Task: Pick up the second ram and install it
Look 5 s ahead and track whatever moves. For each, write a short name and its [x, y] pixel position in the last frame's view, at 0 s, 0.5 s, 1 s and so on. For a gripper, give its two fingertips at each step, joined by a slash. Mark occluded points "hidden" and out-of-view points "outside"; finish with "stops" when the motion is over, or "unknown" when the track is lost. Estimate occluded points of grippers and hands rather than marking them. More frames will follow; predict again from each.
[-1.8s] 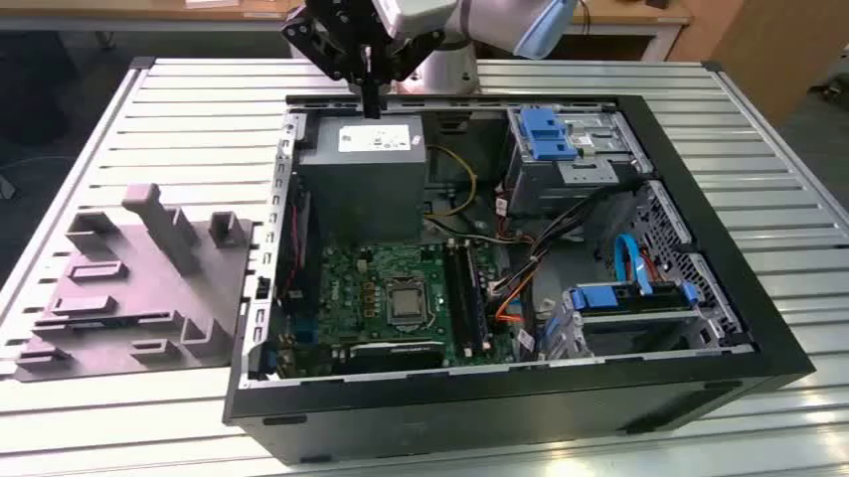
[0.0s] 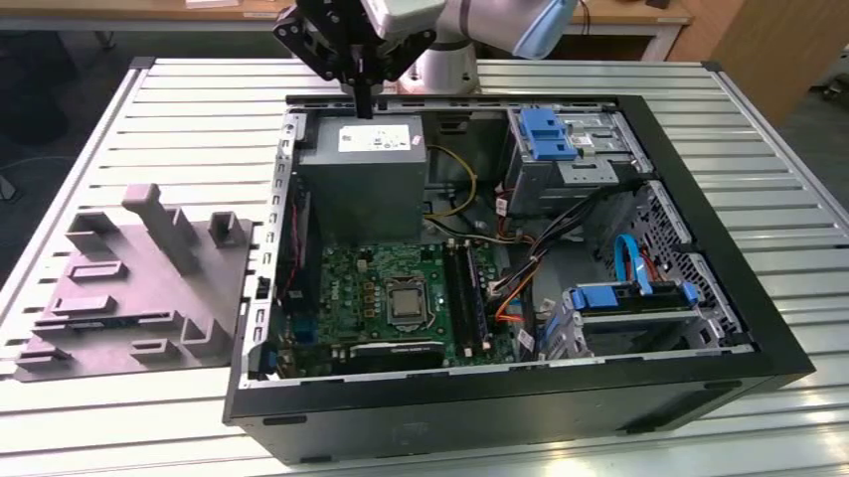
gripper: [367, 121]/[366, 121] [355, 122]/[355, 122] [339, 123]/[339, 123] [321, 124]/[320, 124] [302, 124]/[302, 124] [283, 125]/[283, 125] [266, 125]/[265, 125] [250, 126]/[250, 126] [233, 127]/[233, 127] [216, 128]/[215, 128] [197, 128]/[197, 128]

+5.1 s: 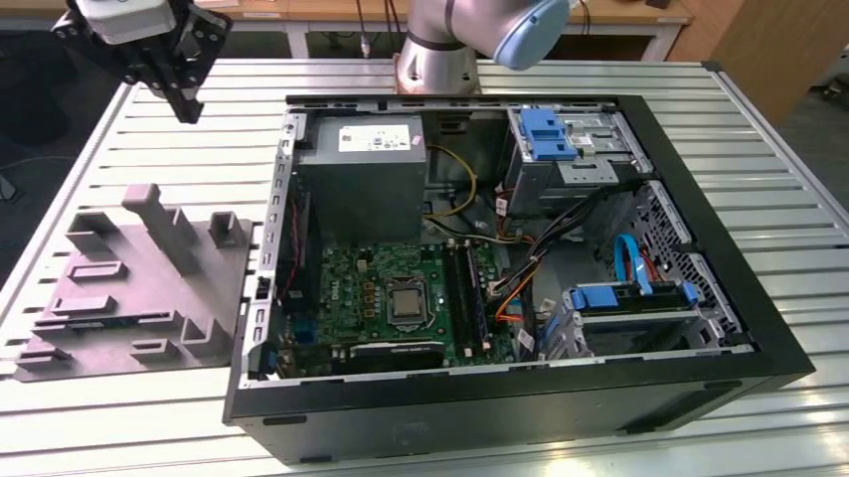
gripper: [193, 129]/[193, 129] [172, 129]/[172, 129] [154, 129]/[153, 129] [139, 130]/[139, 130] [125, 130]/[125, 130] [113, 132]/[113, 132] [100, 133]/[100, 133] [88, 136]/[88, 136] [84, 139]/[84, 139] [81, 145]/[81, 145] [77, 153]/[76, 153]

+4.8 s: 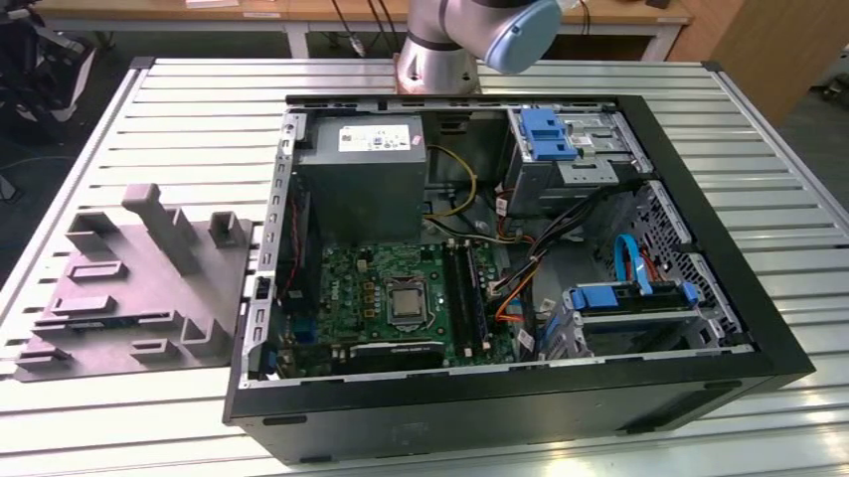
gripper: [78, 150]/[78, 150] [74, 158]/[74, 158] [69, 171]/[69, 171] [66, 181]/[66, 181] [64, 190]/[64, 190] [62, 199]/[62, 199] [59, 211]/[59, 211] [56, 222]/[56, 222] [52, 235]/[52, 235] [51, 246]/[50, 246] [50, 249]/[50, 249]

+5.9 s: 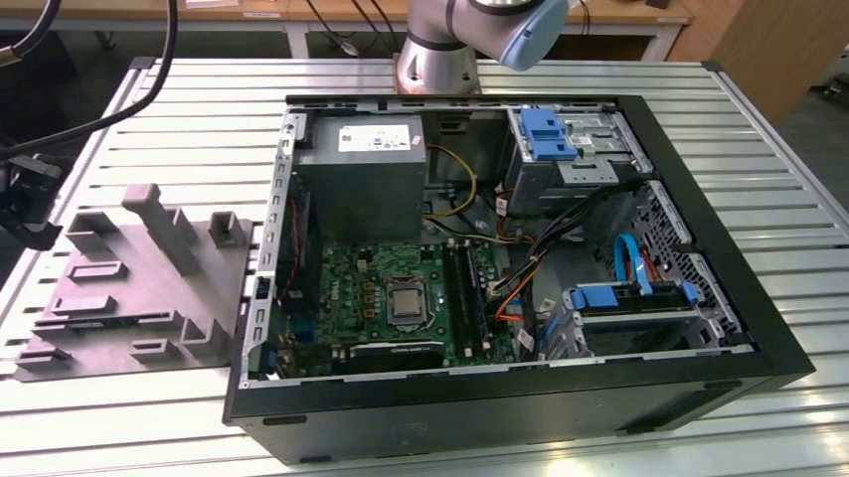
gripper: [55, 256]/[55, 256] [58, 264]/[58, 264] [61, 269]/[61, 269] stops

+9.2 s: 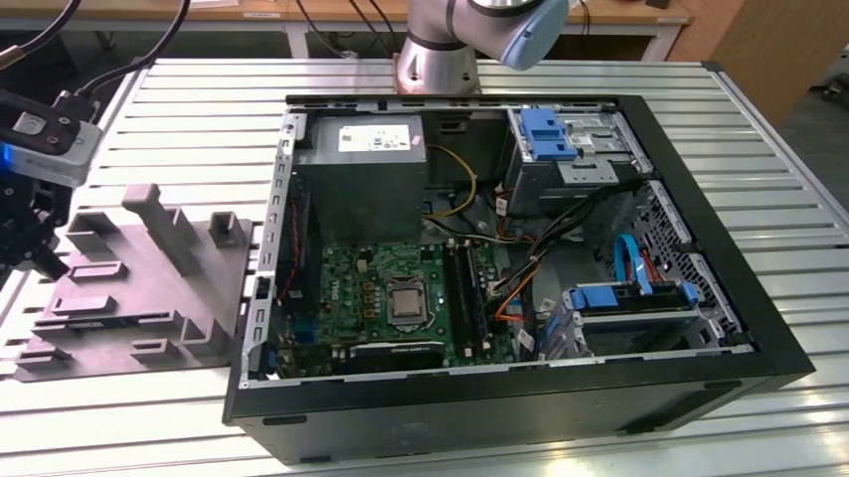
gripper: [62, 285]/[62, 285] [67, 286]/[66, 286] [73, 288]/[73, 288] [76, 290]/[76, 290] [79, 292]/[78, 292] [80, 293]/[80, 293] [81, 295]/[81, 296] [82, 298]/[82, 298] stops

